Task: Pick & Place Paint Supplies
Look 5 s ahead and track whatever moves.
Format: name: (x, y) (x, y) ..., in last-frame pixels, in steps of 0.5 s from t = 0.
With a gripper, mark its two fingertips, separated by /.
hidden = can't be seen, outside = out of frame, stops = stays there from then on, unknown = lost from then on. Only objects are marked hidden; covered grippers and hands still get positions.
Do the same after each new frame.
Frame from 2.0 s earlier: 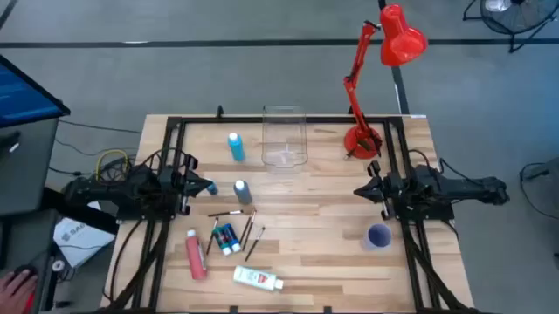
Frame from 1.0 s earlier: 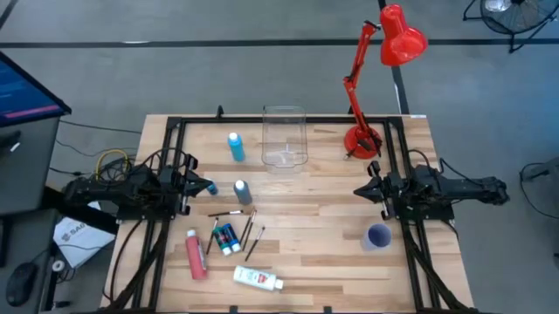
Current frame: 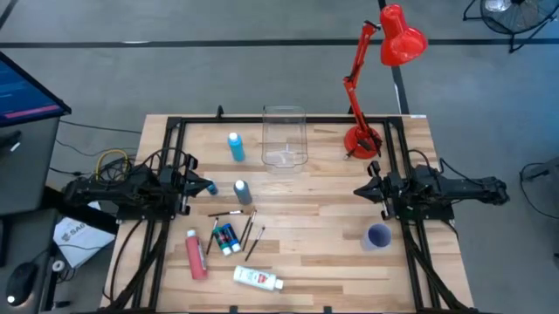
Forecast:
robot's left gripper: (213, 183)/(213, 183) (190, 169)/(190, 169) (177, 148)/(177, 148) (164, 130)/(164, 130) (167, 124)/(167, 124) (193, 130)/(193, 130) (200, 132)/(200, 132) (215, 140)/(215, 140) (226, 142)/(226, 142) (230, 148)/(230, 148) (231, 143)/(231, 143)
robot's right gripper: (353, 192)/(353, 192) (353, 192)/(353, 192) (355, 184)/(355, 184) (388, 140)/(388, 140) (396, 133)/(396, 133) (395, 134)/(395, 134) (383, 132)/(383, 132) (358, 135)/(358, 135) (342, 139)/(342, 139) (335, 144)/(335, 144) (319, 163)/(319, 163)

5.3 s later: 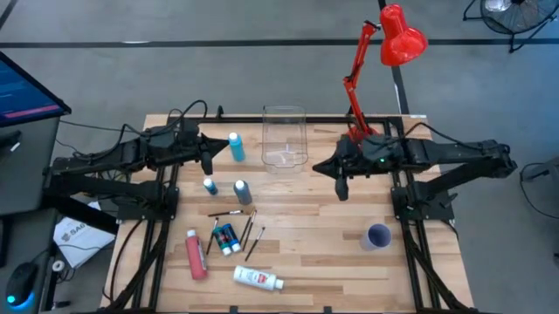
robot's left gripper: (230, 141)/(230, 141) (232, 142)/(232, 143) (222, 140)/(227, 145) (214, 141)/(223, 148) (217, 142)/(229, 148) (225, 143)/(237, 150) (229, 158)/(239, 166) (226, 144)/(236, 153) (225, 141)/(236, 149) (235, 139)/(245, 147) (238, 141)/(247, 149)
robot's right gripper: (311, 169)/(311, 169) (304, 169)/(305, 167) (305, 173)/(307, 165) (304, 170)/(308, 159) (305, 150)/(311, 142) (304, 148)/(309, 141) (303, 137)/(308, 131) (304, 133)/(308, 126) (302, 130)/(307, 124) (299, 133)/(304, 126) (297, 135)/(302, 129)

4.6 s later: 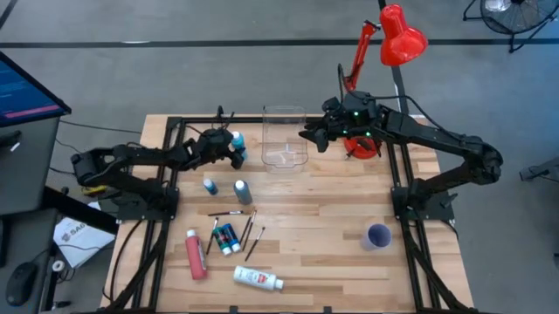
turquoise paint bottle: (238, 146) (239, 146) (238, 145) (233, 139) (238, 150) (250, 172) (253, 181) stops
robot's left gripper: (235, 140)/(245, 148) (237, 141)/(247, 149) (239, 142)/(246, 147) (234, 134)/(240, 138) (244, 139)/(248, 144) (257, 172)/(257, 179) (261, 182)/(261, 190) stops
robot's right gripper: (299, 134)/(304, 128) (297, 135)/(302, 129) (297, 135)/(302, 129) (297, 137)/(302, 131) (291, 136)/(294, 129) (288, 161)/(288, 151) (261, 177)/(262, 169) (248, 173)/(251, 163) (242, 174)/(246, 164) (238, 175)/(241, 166) (239, 174)/(241, 168)

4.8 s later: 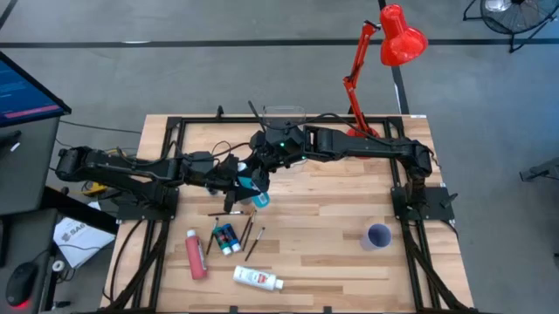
turquoise paint bottle: (253, 185) (254, 184) (254, 182) (254, 182) (254, 182) (259, 168) (263, 154) (267, 140) (273, 113) (275, 111) (283, 108)
robot's left gripper: (261, 183)/(261, 191) (261, 182)/(261, 189) (261, 179)/(262, 187) (261, 179)/(262, 187) (261, 179)/(262, 187) (260, 176)/(262, 187) (253, 166)/(256, 178) (241, 153)/(246, 164) (240, 152)/(246, 163) (238, 156)/(245, 167) (234, 153)/(243, 162)
robot's right gripper: (238, 175)/(241, 167) (239, 174)/(241, 168) (238, 174)/(241, 166) (238, 172)/(241, 166) (239, 171)/(241, 166) (242, 170)/(244, 165) (248, 156)/(251, 151) (259, 123)/(264, 119) (266, 97)/(272, 93) (272, 94)/(277, 91) (277, 100)/(282, 97)

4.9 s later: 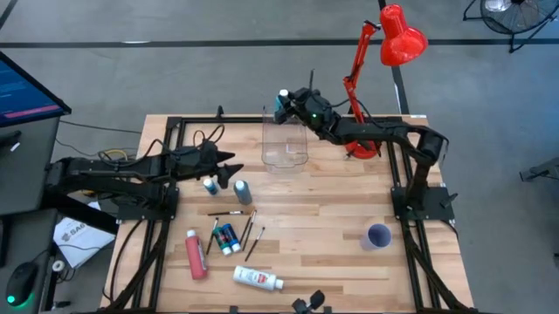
turquoise paint bottle: (283, 107) (285, 112) (287, 117) (288, 121) (289, 123) (289, 125) (289, 126) (289, 129) (288, 131) stops
robot's right gripper: (279, 95)/(284, 93) (278, 104)/(283, 101) (283, 106)/(288, 104) (284, 106)/(290, 104) (282, 111)/(288, 108) (281, 113)/(291, 109) (280, 119)/(291, 114) (282, 120)/(293, 116) (279, 124)/(290, 118) stops

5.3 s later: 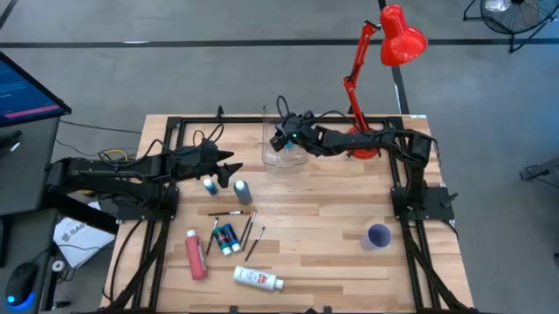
robot's left gripper: (234, 154)/(243, 163) (234, 154)/(243, 163) (234, 154)/(243, 164) (235, 156)/(243, 165) (240, 167)/(245, 177) (237, 185)/(236, 194) (225, 201)/(226, 212) (225, 186)/(228, 196) (226, 190)/(229, 200) (230, 185)/(236, 198) (236, 183)/(244, 200)
robot's right gripper: (276, 129)/(286, 121) (271, 132)/(287, 120) (276, 131)/(292, 120) (287, 140)/(303, 130) (287, 150)/(301, 136) (288, 168)/(299, 151) (287, 175)/(297, 159) (287, 168)/(298, 153) stops

